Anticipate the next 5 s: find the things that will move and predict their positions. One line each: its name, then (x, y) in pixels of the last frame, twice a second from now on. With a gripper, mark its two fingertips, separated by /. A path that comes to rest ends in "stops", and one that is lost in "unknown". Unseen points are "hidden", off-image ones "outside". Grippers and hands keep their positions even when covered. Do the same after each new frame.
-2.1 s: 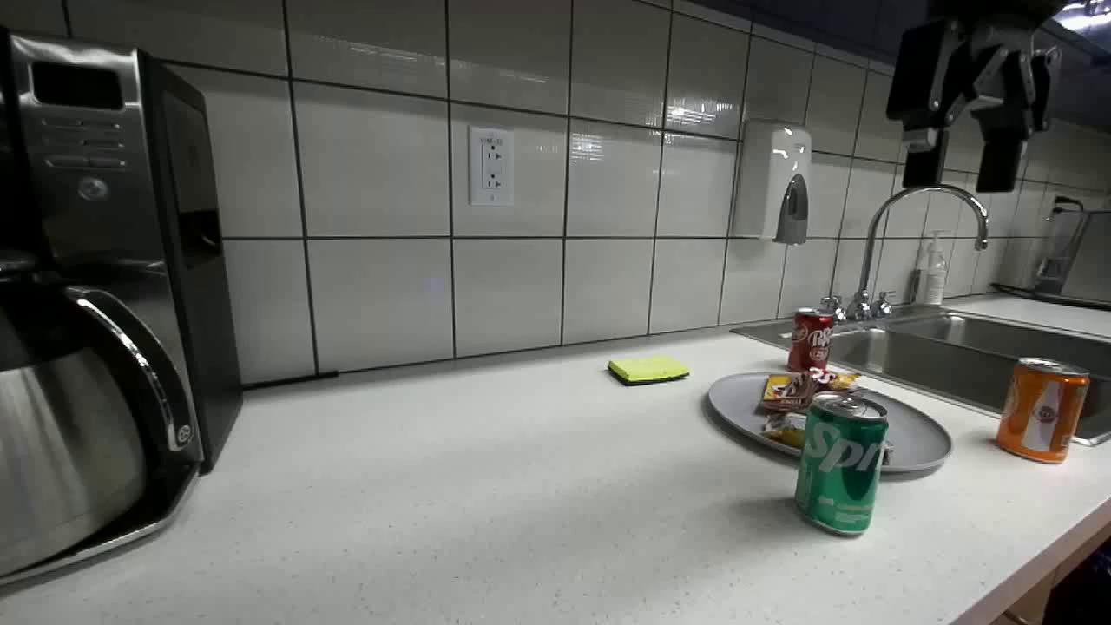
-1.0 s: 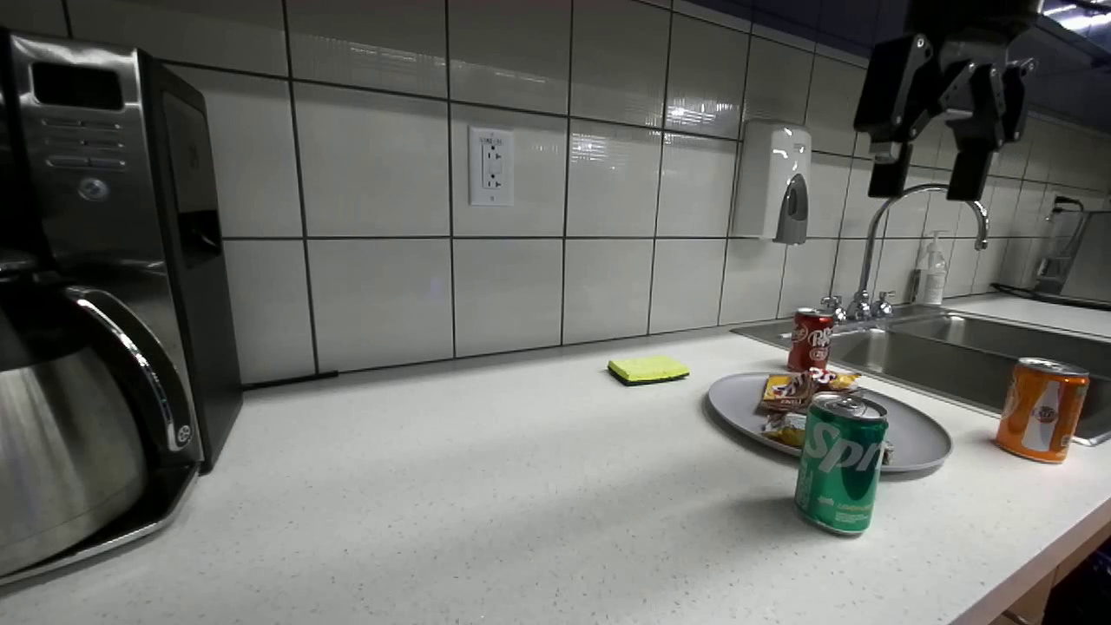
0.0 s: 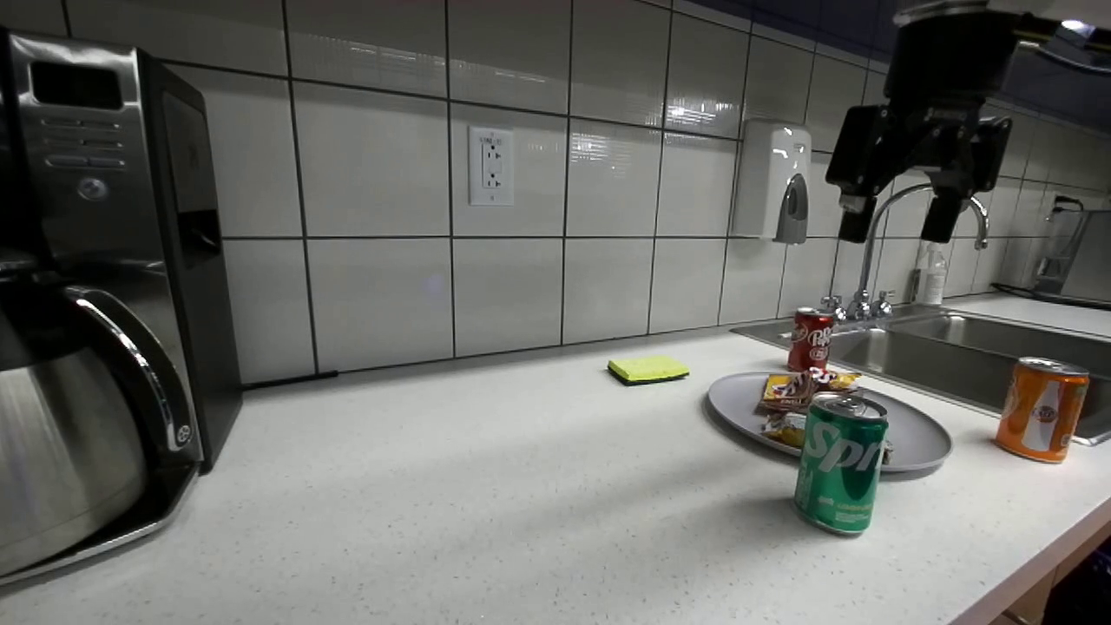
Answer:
gripper: (928, 240)/(856, 242) (916, 269)/(845, 271) (897, 287)/(827, 291) (871, 300)/(798, 301) (858, 319)/(786, 318) (847, 341)/(777, 341) (846, 360)/(776, 360) (845, 370)/(775, 370) (845, 374)/(776, 373) (836, 381)/(783, 380) (815, 385)/(803, 385)

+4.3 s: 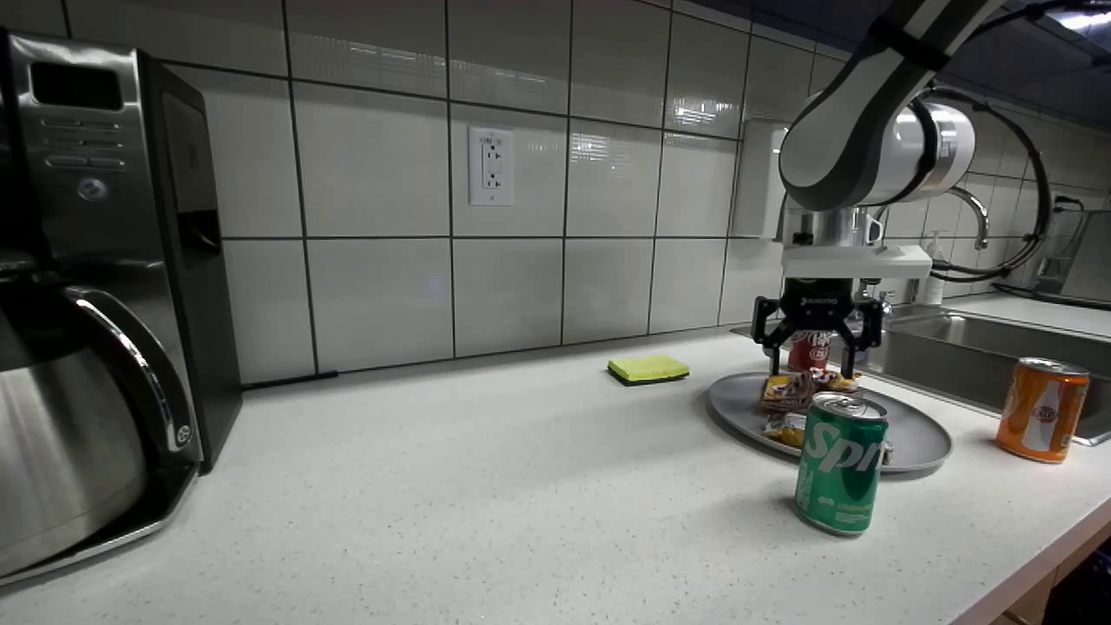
brown and yellow candy packet: (807, 391) (802, 384) (797, 377) (788, 368) (762, 351) (717, 354) (676, 360) (660, 378) (643, 395) (634, 404) (634, 404)
gripper: (844, 377)/(778, 375) (824, 385)/(793, 384) (809, 384)/(808, 384) (793, 366)/(793, 366) (764, 347)/(763, 347) (720, 344)/(719, 344) (677, 355)/(677, 355) (650, 369)/(650, 369) (644, 379)/(638, 380) (659, 364)/(617, 373) (689, 334)/(625, 345)

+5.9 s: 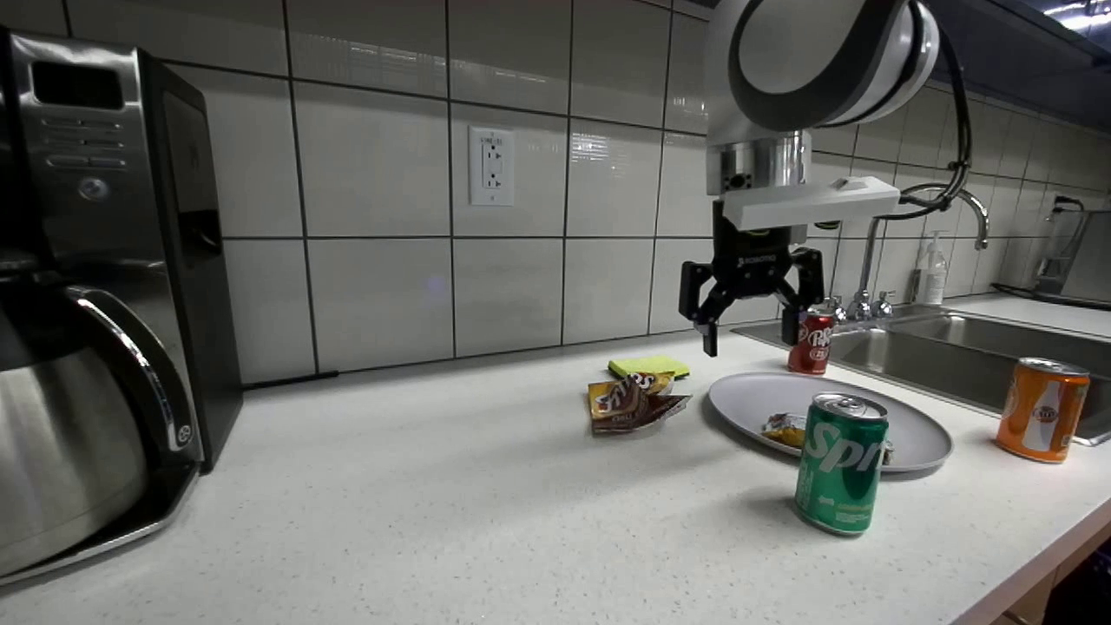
gripper: (784, 343)/(713, 355) (847, 358)/(775, 371) (871, 364)/(809, 382) (868, 366)/(823, 388) (871, 381)/(840, 406) (874, 401)/(851, 429) (876, 413)/(857, 443) (875, 417)/(855, 447) (863, 415)/(843, 444) (852, 422)/(837, 445) (845, 428)/(836, 441)

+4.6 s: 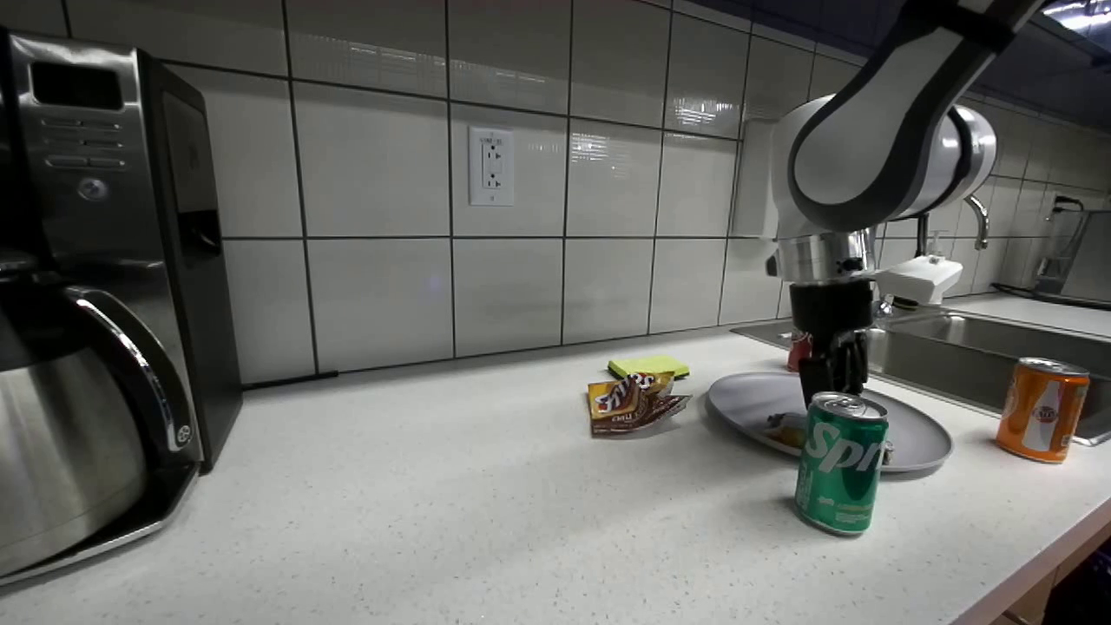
yellow wrapped snack bar: (826, 439) (823, 430) (819, 420) (817, 385) (817, 353) (809, 330) (786, 321) (770, 319) (755, 326) (743, 335) (742, 351)
gripper: (850, 424)/(837, 445) (844, 428)/(836, 441) (839, 416)/(830, 428) (833, 382)/(823, 393) (833, 347)/(821, 355) (826, 326)/(814, 334) (802, 317)/(789, 324) (784, 315)/(771, 322) (760, 319)/(748, 325) (753, 333)/(741, 338) (756, 341)/(743, 346)

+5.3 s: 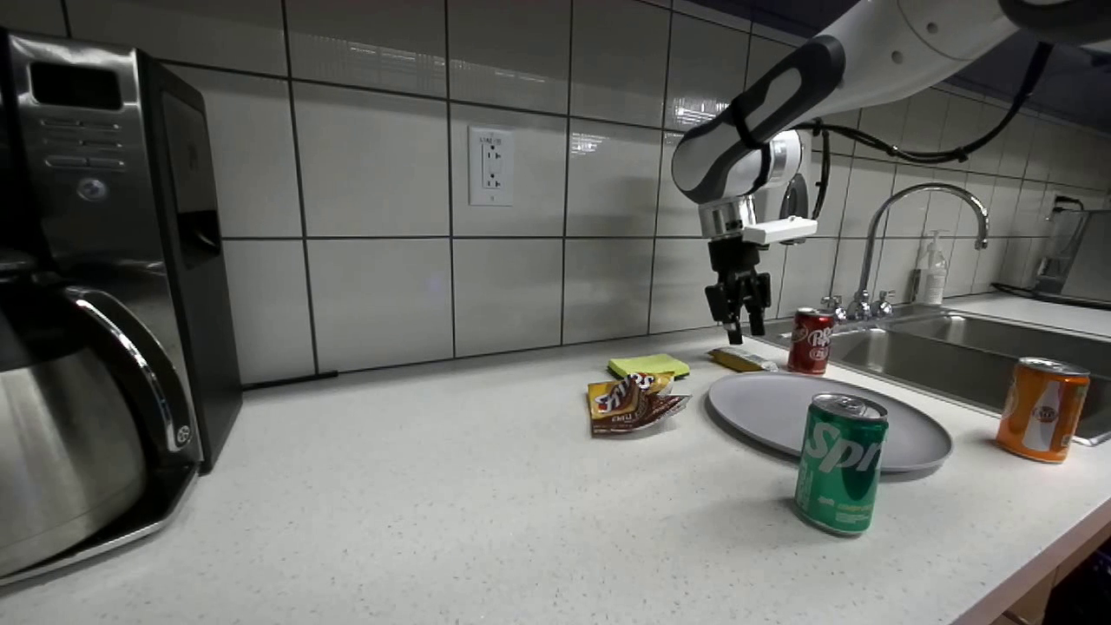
gripper: (758, 337)/(740, 346) (756, 326)/(728, 339) (746, 315)/(717, 326) (737, 317)/(708, 327) (745, 322)/(715, 331) (769, 332)/(736, 339) (810, 341)/(773, 348) (852, 342)/(810, 349) (895, 339)/(848, 345) (925, 336)/(875, 341) (927, 330)/(875, 336)

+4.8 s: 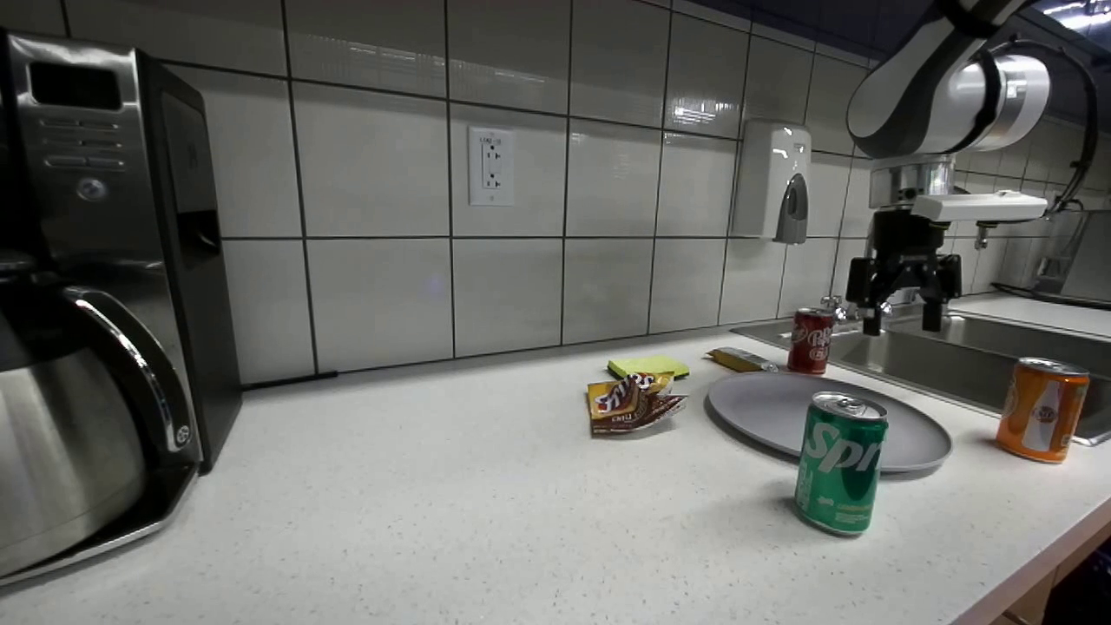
red soda can: (811, 342) (811, 342) (811, 342) (811, 342) (811, 342) (811, 342) (811, 342) (811, 340) (804, 330) (791, 328) (770, 336)
gripper: (929, 332)/(877, 337) (918, 328)/(867, 334) (898, 325)/(850, 332) (874, 333)/(827, 340) (858, 331)/(813, 338) (849, 331)/(805, 339) (838, 332)/(796, 339) (829, 336)/(800, 341) (825, 327)/(796, 332) (811, 320)/(782, 325) (787, 328)/(757, 333)

